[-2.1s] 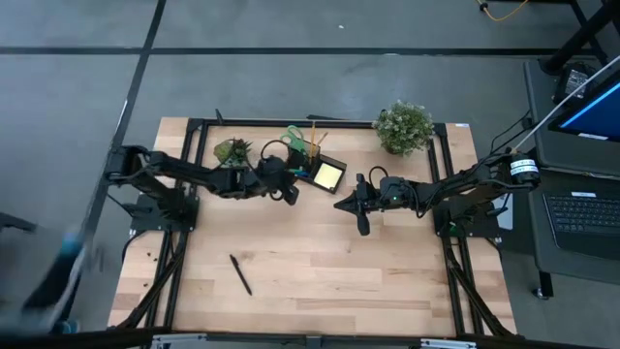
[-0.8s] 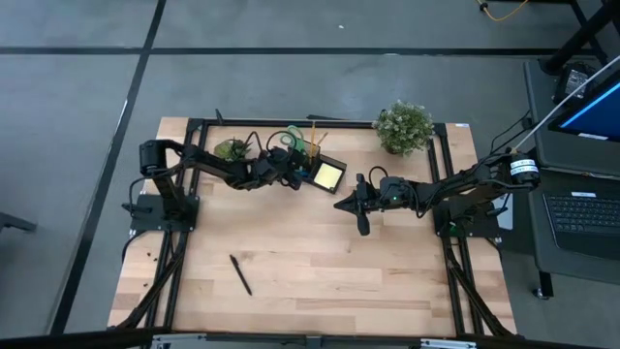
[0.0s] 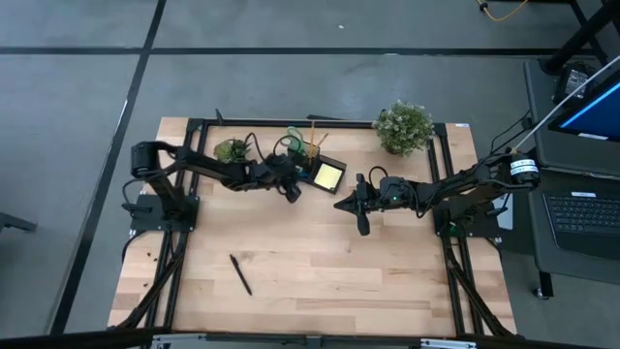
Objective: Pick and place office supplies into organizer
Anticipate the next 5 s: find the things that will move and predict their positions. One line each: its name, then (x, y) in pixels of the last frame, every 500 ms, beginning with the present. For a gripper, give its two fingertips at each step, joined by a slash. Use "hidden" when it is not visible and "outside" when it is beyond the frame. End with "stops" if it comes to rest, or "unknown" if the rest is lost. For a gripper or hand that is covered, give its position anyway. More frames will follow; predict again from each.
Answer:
black pen: (240, 274) (240, 274) (240, 274) (240, 274) hidden hidden hidden hidden (261, 269) (282, 227) (309, 173)
robot's left gripper: (299, 173)/(303, 178) (291, 200)/(292, 207) (268, 236)/(267, 244) (249, 269)/(246, 276) (244, 276)/(240, 282) (246, 273)/(241, 280) (247, 277)/(243, 284) (247, 279)/(246, 281) (263, 261)/(262, 262) (287, 209)/(287, 211) (317, 153)/(317, 155)
robot's right gripper: (334, 206)/(334, 206) (334, 206)/(334, 206) (333, 202)/(333, 202) (333, 196)/(333, 195) (332, 194)/(332, 193) (330, 196)/(330, 195) stops

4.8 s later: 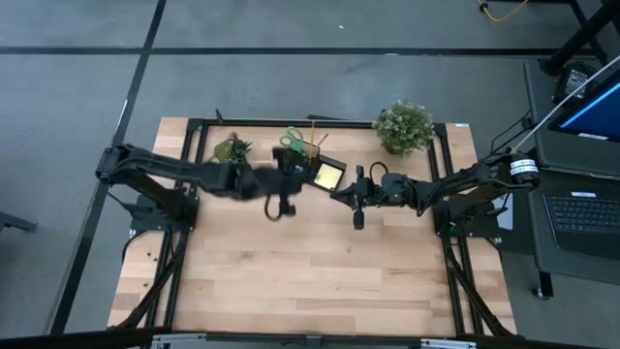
black pen: (306, 179) (312, 164) (318, 149) (304, 147) (301, 146) (301, 147) (301, 150) stops
robot's left gripper: (308, 176)/(308, 178) (319, 138)/(320, 139) (332, 137)/(332, 138) (306, 138)/(306, 140) (305, 136)/(306, 137) (309, 144)/(310, 145) (312, 150)/(312, 152) (311, 149)/(312, 151) (311, 148)/(312, 150) (310, 147)/(312, 151) (307, 131)/(309, 136)
robot's right gripper: (330, 196)/(330, 196) (330, 204)/(330, 204) (331, 208)/(331, 207) stops

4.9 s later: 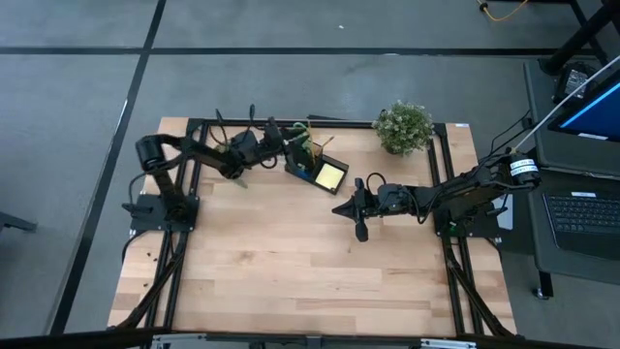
robot's left gripper: (308, 131)/(310, 136) (295, 147)/(296, 149) (254, 150)/(254, 151) (241, 158)/(241, 158) (243, 165)/(243, 165) stops
robot's right gripper: (332, 212)/(332, 211) (332, 212)/(332, 211) (332, 211)/(332, 210) (330, 207)/(330, 206) (345, 193)/(345, 193) (379, 190)/(379, 189) (382, 201)/(382, 200) (382, 201)/(382, 201) (388, 205)/(388, 204) stops

